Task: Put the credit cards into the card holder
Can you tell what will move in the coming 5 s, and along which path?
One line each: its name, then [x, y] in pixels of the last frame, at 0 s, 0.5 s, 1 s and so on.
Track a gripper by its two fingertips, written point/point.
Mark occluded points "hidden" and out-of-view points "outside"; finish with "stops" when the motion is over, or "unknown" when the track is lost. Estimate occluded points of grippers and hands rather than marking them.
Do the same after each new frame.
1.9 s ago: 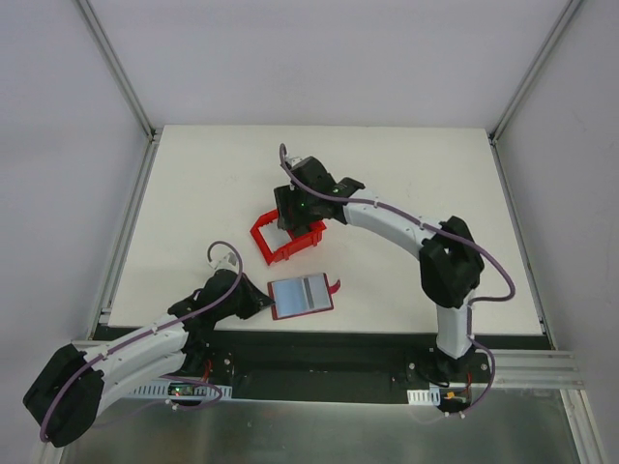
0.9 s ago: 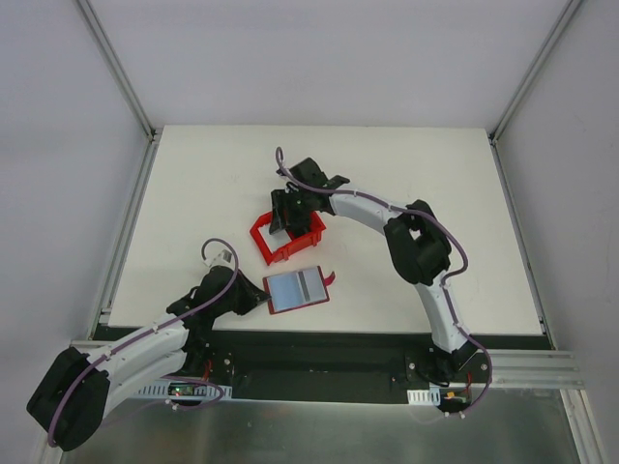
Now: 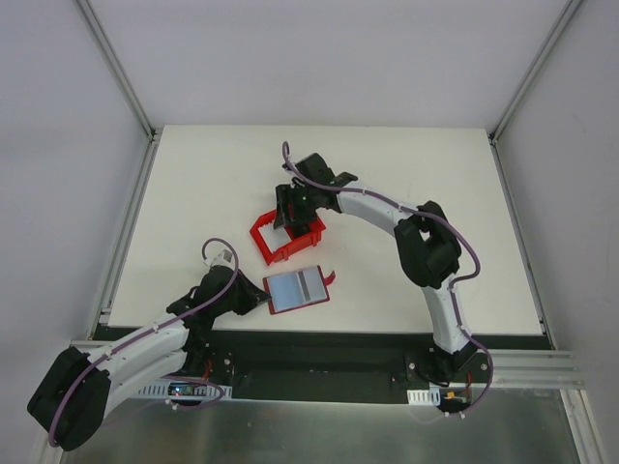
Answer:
gold credit card: hidden hidden hidden [284, 223] [296, 228] [306, 283] [303, 286] [300, 290] stops
robot's right gripper: [276, 227]/[290, 225] [272, 233]/[284, 231] [275, 231]/[281, 230] [283, 220]/[283, 220] [303, 214]/[303, 214] [310, 278]/[310, 278] [306, 281]/[306, 281] [304, 286]/[304, 286] [303, 283]/[303, 283] [301, 286]/[301, 286] [299, 282]/[308, 284]

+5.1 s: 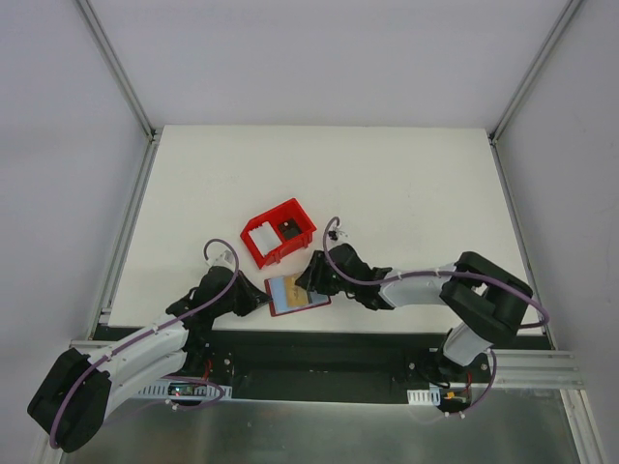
robot's right gripper: [297, 282]/[307, 284] [284, 287]/[293, 287] [286, 289]/[297, 288] [301, 223]/[319, 221] [297, 223]/[312, 219] [305, 223]/[316, 219] [322, 230]/[331, 227] [327, 227]/[341, 222] [327, 216]/[344, 211] [288, 298]/[303, 291] [279, 297]/[295, 292]

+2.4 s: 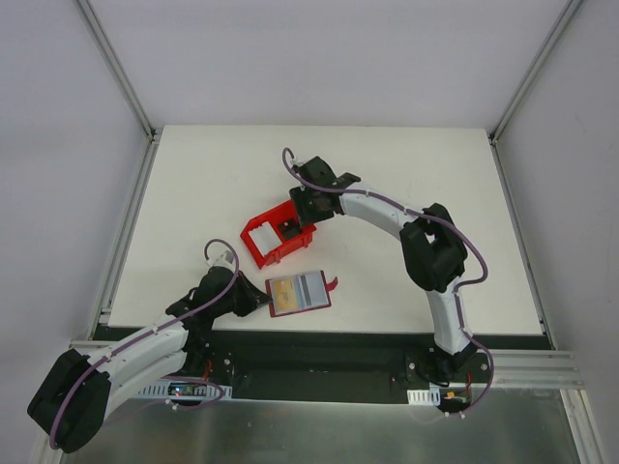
robot's right gripper: [301, 224]/[314, 220] [318, 230]/[327, 227] [329, 229]/[341, 225] [329, 205]/[346, 200] [291, 289]/[306, 282] [282, 298]/[298, 292] [280, 299]/[293, 294] [282, 297]/[294, 292] [279, 299]/[291, 294] [287, 297]/[296, 293] [282, 298]/[295, 292]

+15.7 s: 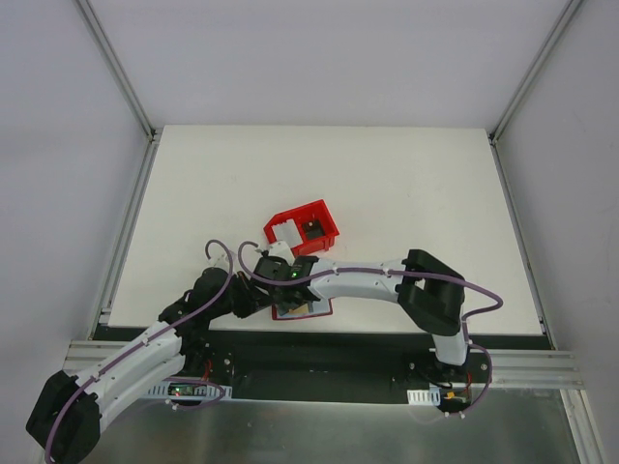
robot's left gripper: [274, 300]/[274, 299] [274, 298]/[274, 298] [273, 300]/[274, 300] [273, 301]/[273, 301] [273, 302]/[273, 302] [273, 302]/[273, 302] [275, 294]/[276, 293] [292, 288]/[292, 288] [282, 297]/[282, 297] [275, 304]/[276, 304] [275, 305]/[276, 304]
robot's right gripper: [288, 303]/[307, 293] [295, 298]/[315, 289] [294, 295]/[314, 292] [285, 295]/[306, 291] [278, 302]/[297, 299] [278, 301]/[295, 298] [308, 292]/[314, 291] [310, 294]/[313, 293] [315, 292]/[319, 291] [318, 286]/[324, 285] [317, 285]/[323, 283]

